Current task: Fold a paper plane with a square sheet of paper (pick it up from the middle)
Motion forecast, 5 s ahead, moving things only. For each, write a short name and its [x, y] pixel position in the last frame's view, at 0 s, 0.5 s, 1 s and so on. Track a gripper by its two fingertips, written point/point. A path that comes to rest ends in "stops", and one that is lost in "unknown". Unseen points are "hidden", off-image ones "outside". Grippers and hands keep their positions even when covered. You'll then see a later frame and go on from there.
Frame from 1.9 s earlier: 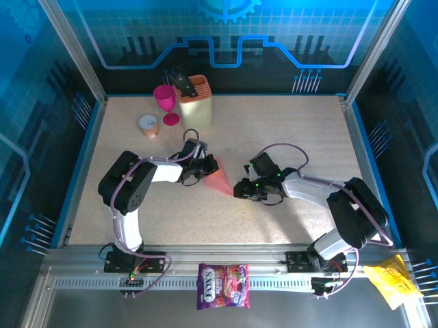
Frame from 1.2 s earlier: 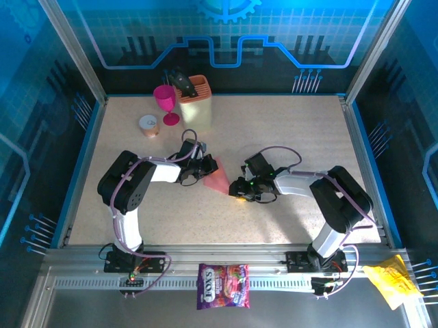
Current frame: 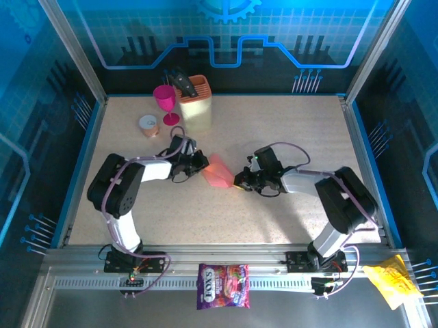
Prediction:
pink folded paper: [218, 172] [259, 150] [268, 171] [255, 174] [244, 177] [244, 177] [242, 177] [239, 178] [237, 178] [232, 182] [230, 181]
robot's left gripper: [208, 164]/[208, 164] [190, 160]/[190, 160] [183, 168]/[183, 167] [186, 170]/[186, 170] [226, 183]/[226, 183] [251, 187]/[251, 186] [241, 179]/[242, 179] [234, 181]/[235, 181] [233, 181]/[235, 181] [234, 184]/[238, 182] [229, 197]/[231, 196]
robot's right gripper: [234, 184]/[234, 184] [268, 165]/[268, 165] [262, 187]/[262, 186] [228, 201]/[240, 193] [254, 176]/[263, 177] [262, 180]/[269, 183] [255, 183]/[263, 186] [249, 183]/[257, 188] [247, 183]/[247, 183] [242, 188]/[242, 188] [239, 189]/[240, 189]

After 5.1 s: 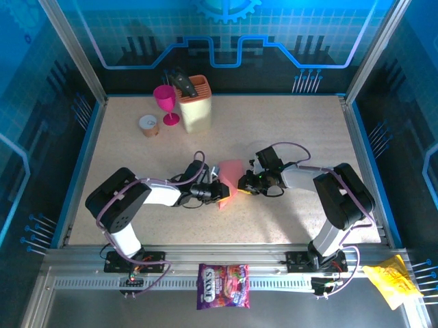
robot's left gripper: [228, 195]/[231, 194] [224, 192]/[226, 191] [221, 189]/[227, 186] [216, 191]/[228, 193] [218, 197]/[230, 203] [220, 193]/[229, 198] [222, 194]/[227, 197] [219, 194]/[231, 202] [223, 195]/[226, 197] [222, 196]/[223, 196] [229, 202]/[229, 202]
robot's right gripper: [238, 189]/[241, 190] [235, 187]/[239, 188] [235, 182]/[235, 183] [236, 185]/[236, 185] [237, 187]/[237, 187] [236, 187]/[236, 187] [236, 187]/[236, 187] [236, 187]/[236, 187] [236, 186]/[236, 186] [234, 182]/[238, 185] [243, 166]/[248, 168]

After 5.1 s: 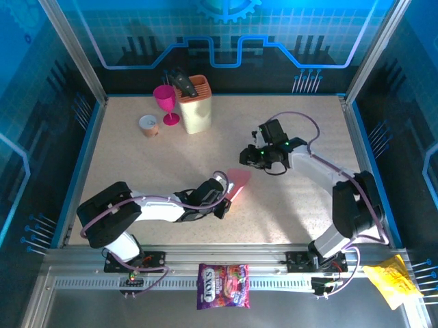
robot's left gripper: [229, 203]/[229, 203] [230, 204]/[230, 204] [228, 203]/[228, 203] [226, 200]/[226, 201] [225, 201]/[225, 201] [220, 201]/[220, 201] stops
robot's right gripper: [240, 162]/[245, 163] [227, 177]/[229, 177] [229, 184]/[229, 184] [229, 184]/[229, 184] [228, 184]/[228, 184] [227, 185]/[227, 185] [227, 184]/[227, 184] [226, 179]/[231, 180] [230, 188]/[232, 188] [222, 195]/[223, 195] [224, 194]/[225, 194]

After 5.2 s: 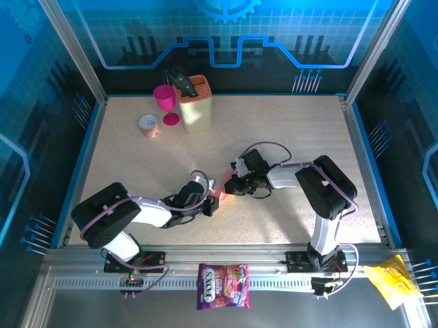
robot's left gripper: [218, 201]/[218, 201] [218, 201]/[218, 201] [214, 199]/[218, 200] [233, 190]/[234, 190] [230, 195]/[231, 195] [228, 199]/[228, 199] [222, 204]/[222, 204] [219, 207]/[219, 207] [218, 205]/[219, 205] [226, 199]/[226, 199] [227, 198]/[227, 198]
robot's right gripper: [225, 192]/[226, 192] [229, 183]/[229, 184] [229, 182]/[229, 182] [230, 182]/[230, 182] [229, 182]/[230, 182] [229, 182]/[229, 182] [228, 182]/[228, 182] [228, 182]/[228, 182] [228, 182]/[228, 182] [228, 182]/[228, 182] [228, 178]/[230, 179]

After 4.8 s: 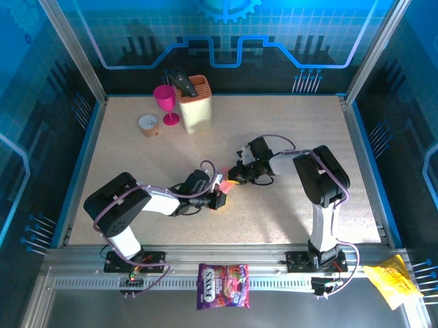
pink folded paper: [223, 186] [228, 184] [233, 180] [237, 179] [240, 178] [238, 181] [234, 184] stops
robot's left gripper: [226, 199]/[226, 199] [228, 196]/[229, 196] [228, 196]/[228, 196] [229, 195]/[229, 195] [229, 195]/[230, 195] [219, 197]/[224, 198] [203, 184]/[215, 183] [210, 186]/[222, 186] [212, 185]/[224, 185] [224, 173]/[235, 175] [227, 169]/[238, 171]
robot's right gripper: [228, 181]/[229, 181] [228, 174]/[233, 178] [231, 165]/[240, 175] [241, 156]/[247, 172] [255, 150]/[260, 168] [258, 159]/[268, 172] [256, 189]/[257, 189] [254, 191]/[254, 191] stops

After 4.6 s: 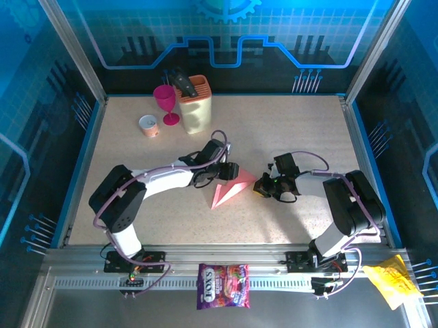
pink folded paper: [232, 186] [233, 188] [233, 190] [237, 193] [237, 193] [218, 183] [214, 189] [213, 191] stops
robot's left gripper: [224, 168]/[235, 171] [228, 170]/[239, 172] [234, 181]/[239, 181] [238, 183]/[242, 184] [240, 183]/[240, 183] [218, 169]/[219, 169] [212, 176]/[216, 177] [208, 183]/[216, 185] [207, 186]/[218, 188] [207, 192]/[216, 194] [208, 195]/[216, 196]
robot's right gripper: [253, 191]/[253, 191] [252, 191]/[253, 191] [252, 191]/[252, 191] [251, 191]/[251, 191] [251, 190]/[251, 190] [242, 186]/[250, 189] [237, 195]/[245, 198] stops

